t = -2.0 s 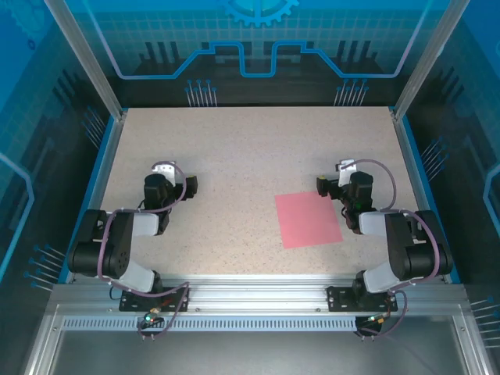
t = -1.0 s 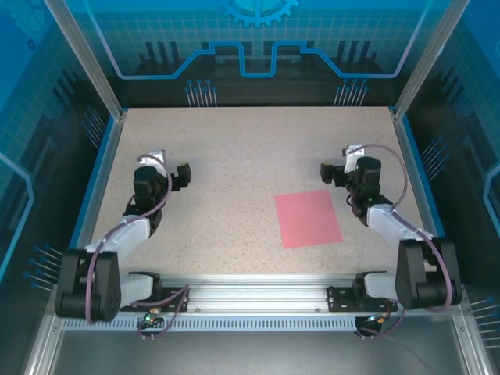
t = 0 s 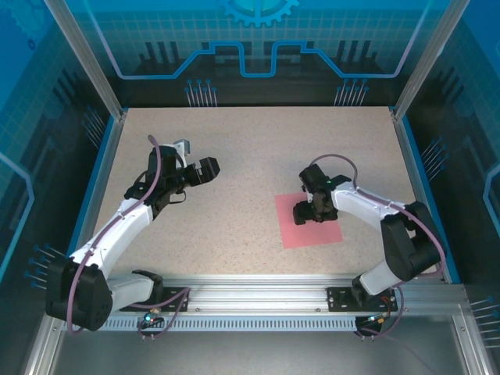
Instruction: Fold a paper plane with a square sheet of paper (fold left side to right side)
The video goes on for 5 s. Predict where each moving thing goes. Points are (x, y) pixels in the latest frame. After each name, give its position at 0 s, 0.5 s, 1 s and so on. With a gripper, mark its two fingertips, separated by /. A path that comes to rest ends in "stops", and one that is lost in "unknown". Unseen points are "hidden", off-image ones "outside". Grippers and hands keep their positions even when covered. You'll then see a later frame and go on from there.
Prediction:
pink paper sheet: (308, 219) (305, 217) (287, 205) (275, 196) (273, 195) (273, 195) (273, 195) (271, 196) stops
robot's left gripper: (193, 171)/(216, 165) (192, 173)/(215, 166) (191, 172)/(214, 165) (203, 174)/(223, 166) (240, 193)/(255, 187) (249, 207)/(263, 201) (248, 209)/(261, 204) (248, 209)/(261, 203) (248, 208)/(263, 201) (244, 201)/(260, 194) (245, 207)/(261, 199)
robot's right gripper: (301, 220)/(321, 217) (295, 224)/(314, 221) (277, 211)/(296, 209) (259, 196)/(280, 196) (277, 182)/(300, 180) (276, 185)/(300, 183) (274, 188)/(297, 186) (272, 192)/(294, 189) (273, 193)/(294, 191) (274, 192)/(297, 190) (276, 185)/(299, 181)

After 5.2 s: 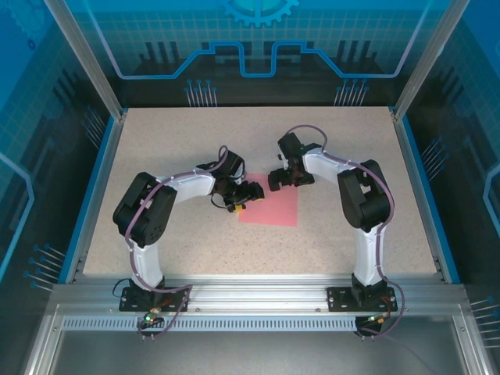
pink paper sheet: (269, 198) (268, 199) (267, 200) (264, 202) (262, 204) (261, 204) (260, 204) (259, 204) (259, 203) (272, 190) (287, 165)
robot's left gripper: (245, 208)/(261, 200) (245, 208)/(261, 200) (245, 208)/(261, 200) (241, 203)/(259, 195) (245, 205)/(258, 199) (247, 209)/(258, 203) (247, 209)/(258, 204) (247, 209)/(257, 204) (247, 206)/(258, 200) (224, 178)/(236, 170) (235, 149)/(243, 149)
robot's right gripper: (276, 187)/(299, 182) (272, 189)/(295, 186) (272, 193)/(291, 190) (273, 192)/(292, 189) (272, 192)/(291, 190) (271, 192)/(291, 190) (268, 194)/(288, 192) (264, 197)/(282, 196) (265, 199)/(273, 198) (276, 186)/(280, 187) (291, 161)/(294, 159)

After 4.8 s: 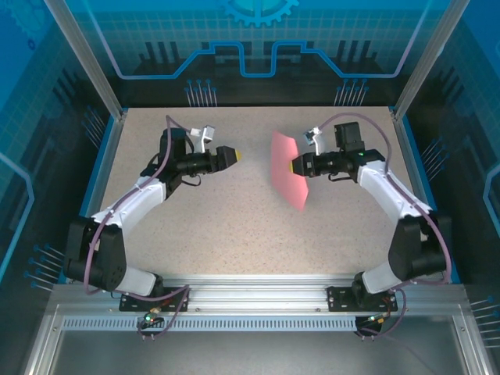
pink paper sheet: (287, 170) (287, 156) (279, 162) (280, 164) (271, 202) (265, 210) (265, 212) (267, 214) (272, 214) (275, 213) (277, 213)
robot's left gripper: (229, 160)/(240, 156) (245, 138)/(250, 146) (258, 144)/(259, 152) (258, 155)/(258, 155) (254, 192)/(254, 192) (247, 198)/(248, 198) (247, 201)/(247, 201) (247, 204)/(254, 201) (261, 203)/(271, 198) (267, 204)/(272, 201) (269, 202)/(270, 202)
robot's right gripper: (288, 167)/(292, 167) (294, 159)/(295, 155) (291, 164)/(292, 160) (304, 159)/(321, 151) (314, 171)/(332, 173) (300, 179)/(313, 182) (284, 196)/(288, 197) (283, 202)/(287, 203) (282, 202)/(287, 203) (285, 185)/(294, 187) (277, 203)/(286, 207)

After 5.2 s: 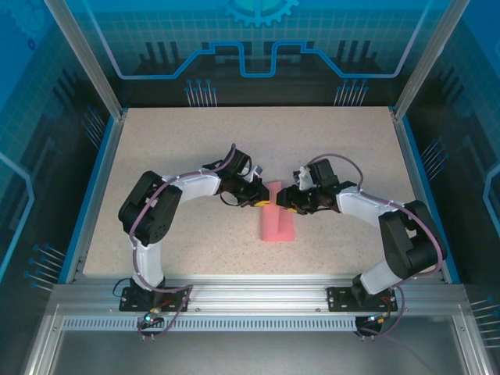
robot's left gripper: (269, 203)/(270, 202) (264, 204)/(269, 201) (259, 207)/(270, 203) (263, 211)/(274, 208) stops
robot's right gripper: (276, 203)/(283, 207) (280, 206)/(280, 206) (287, 209)/(287, 209) (288, 210)/(289, 211) (291, 204)/(302, 206) (305, 196)/(325, 203) (311, 196)/(332, 204) (312, 197)/(333, 205) (312, 197)/(332, 205) (311, 197)/(332, 205) (307, 200)/(327, 208)

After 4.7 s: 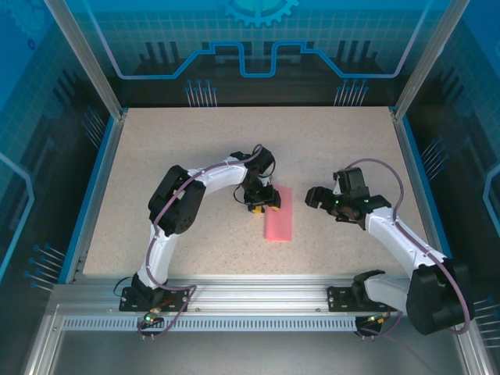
robot's left gripper: (263, 213)/(276, 211) (263, 213)/(276, 211) (263, 213)/(276, 211) (263, 213)/(276, 211) (253, 206)/(269, 204) (275, 208)/(280, 207) (273, 214)/(277, 213) (267, 216)/(270, 216) (262, 216)/(265, 215) (270, 211)/(273, 211) (272, 216)/(275, 215)
robot's right gripper: (310, 198)/(330, 207) (305, 204)/(318, 210) (290, 209)/(290, 209) (288, 212)/(288, 212) stops

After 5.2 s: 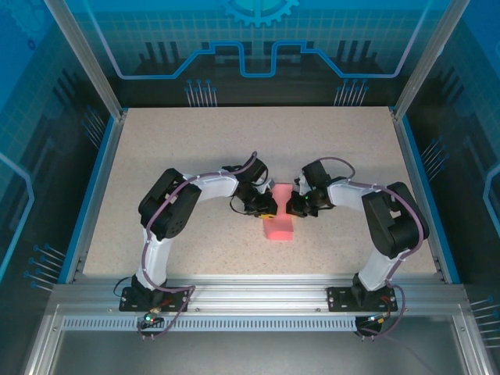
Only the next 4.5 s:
robot's left gripper: (272, 217)/(275, 216) (272, 217)/(275, 216) (272, 217)/(275, 216) (272, 218)/(275, 217) (268, 223)/(272, 222) (265, 232)/(269, 232) (263, 238)/(267, 238) (261, 236)/(265, 236) (268, 232)/(272, 232) (267, 237)/(271, 237)
robot's right gripper: (288, 213)/(288, 213) (287, 205)/(287, 205) (281, 202)/(281, 202) stops

